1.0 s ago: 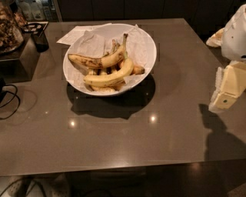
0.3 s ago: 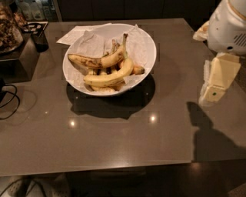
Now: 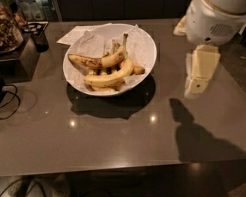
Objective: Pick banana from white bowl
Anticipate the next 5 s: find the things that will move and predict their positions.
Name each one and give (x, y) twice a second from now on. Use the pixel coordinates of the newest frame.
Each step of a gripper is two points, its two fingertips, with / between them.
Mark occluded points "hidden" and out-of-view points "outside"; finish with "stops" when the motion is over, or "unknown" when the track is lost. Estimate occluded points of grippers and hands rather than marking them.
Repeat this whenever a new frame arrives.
robot gripper: (189, 97)/(175, 33) (171, 94)/(150, 31) (168, 92)/(150, 29) (154, 80)/(141, 34) (144, 75)/(132, 39) (135, 75)/(123, 45) (127, 77)/(115, 50) (122, 80)/(111, 55) (121, 84)/(111, 62) (120, 87)/(112, 66) (120, 88)/(113, 69)

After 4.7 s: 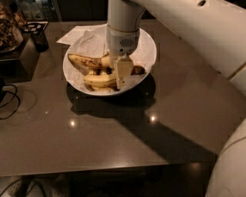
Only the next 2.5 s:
yellow banana: (112, 76) (113, 76) (113, 76) (114, 75) (115, 72) (119, 68)
brown-spotted banana: (101, 59) (101, 59) (101, 60) (101, 61) (100, 62) (100, 66)
robot gripper: (120, 88)/(112, 67) (120, 88)/(113, 70) (119, 88)/(115, 72) (119, 87)/(116, 73) (120, 85)/(117, 71) (125, 82)/(121, 67)

